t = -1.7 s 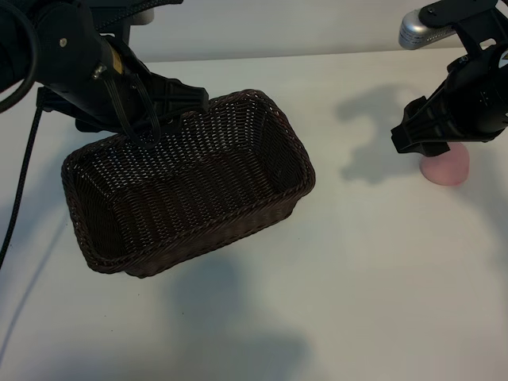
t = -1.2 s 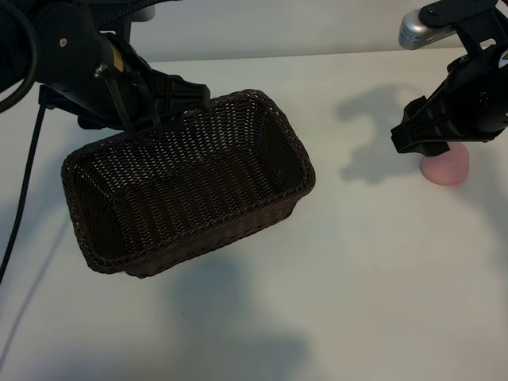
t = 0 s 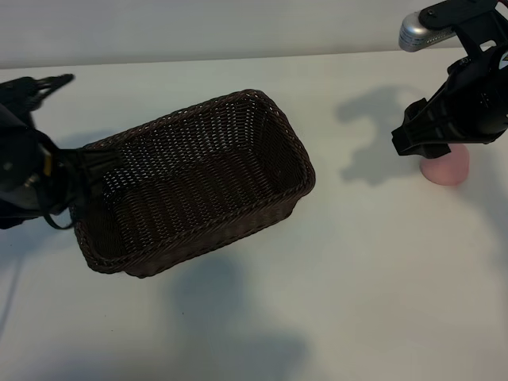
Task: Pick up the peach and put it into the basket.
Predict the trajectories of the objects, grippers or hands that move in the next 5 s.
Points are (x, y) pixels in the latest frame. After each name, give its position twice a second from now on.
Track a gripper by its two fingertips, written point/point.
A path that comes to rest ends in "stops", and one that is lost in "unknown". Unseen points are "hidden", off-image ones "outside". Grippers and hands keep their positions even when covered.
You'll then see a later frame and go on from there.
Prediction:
dark brown wicker basket: (189, 183) (189, 183) (189, 183) (189, 183) (191, 184) (203, 185) (223, 182) (230, 178) (234, 149) (241, 121) (253, 127)
left gripper: (102, 206)/(21, 224) (108, 205)/(38, 226) (124, 210)/(63, 232) (133, 214)/(80, 236) (123, 218)/(86, 233) (118, 220)/(100, 227) (129, 208)/(119, 213) (132, 190)/(122, 194) (132, 154)/(122, 158) (141, 130)/(131, 134) (159, 132)/(149, 136)

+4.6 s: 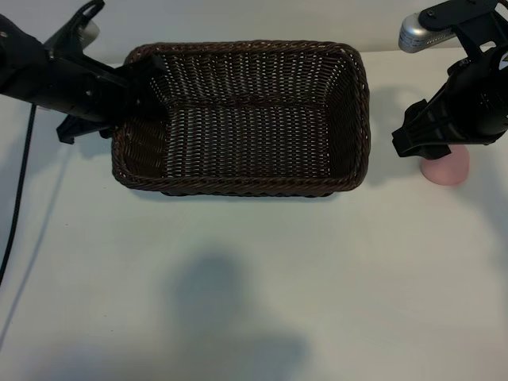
dark brown wicker basket: (242, 119) (255, 128) (259, 136) (257, 139) (258, 144) (259, 146) stops
left gripper: (143, 129)/(133, 133) (161, 133)/(152, 137) (168, 137)/(159, 141) (167, 139)/(158, 143) (169, 146)/(160, 150) (172, 147)/(160, 153) (189, 130)/(147, 148) (147, 107)/(102, 121) (73, 83)/(21, 83) outside outside

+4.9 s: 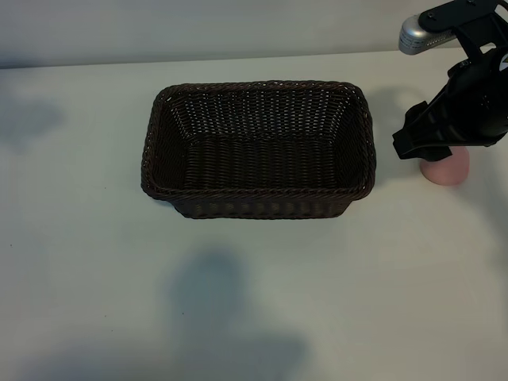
pink peach: (444, 163) (444, 163) (444, 163) (444, 163) (444, 163) (444, 163) (444, 163) (444, 163) (445, 159) (449, 137) (453, 115)
right gripper: (431, 160)/(418, 132) (431, 160)/(418, 132) (431, 160)/(418, 132) (431, 160)/(418, 132) (431, 160)/(417, 131) (430, 159)/(417, 131) (431, 158)/(419, 133) (431, 158)/(421, 136) (434, 155)/(425, 135) (446, 133)/(435, 114) (458, 112)/(446, 94)

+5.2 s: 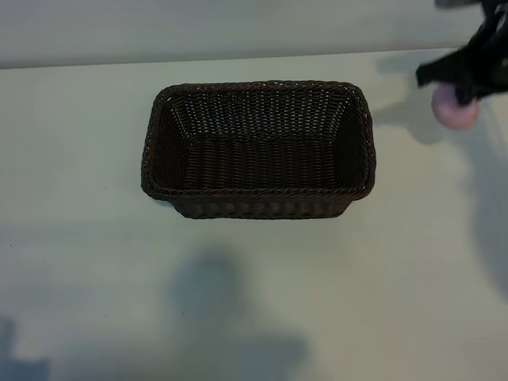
pink peach: (455, 106) (448, 89) (340, 117) (315, 140) (296, 158) (293, 165) (288, 171) stops
right gripper: (463, 104)/(450, 86) (454, 86)/(444, 67) (347, 113)/(337, 97) (320, 136)/(311, 120) (299, 155)/(290, 140) (293, 163)/(286, 145) (283, 152)/(273, 132) (291, 64)/(283, 43) outside outside outside

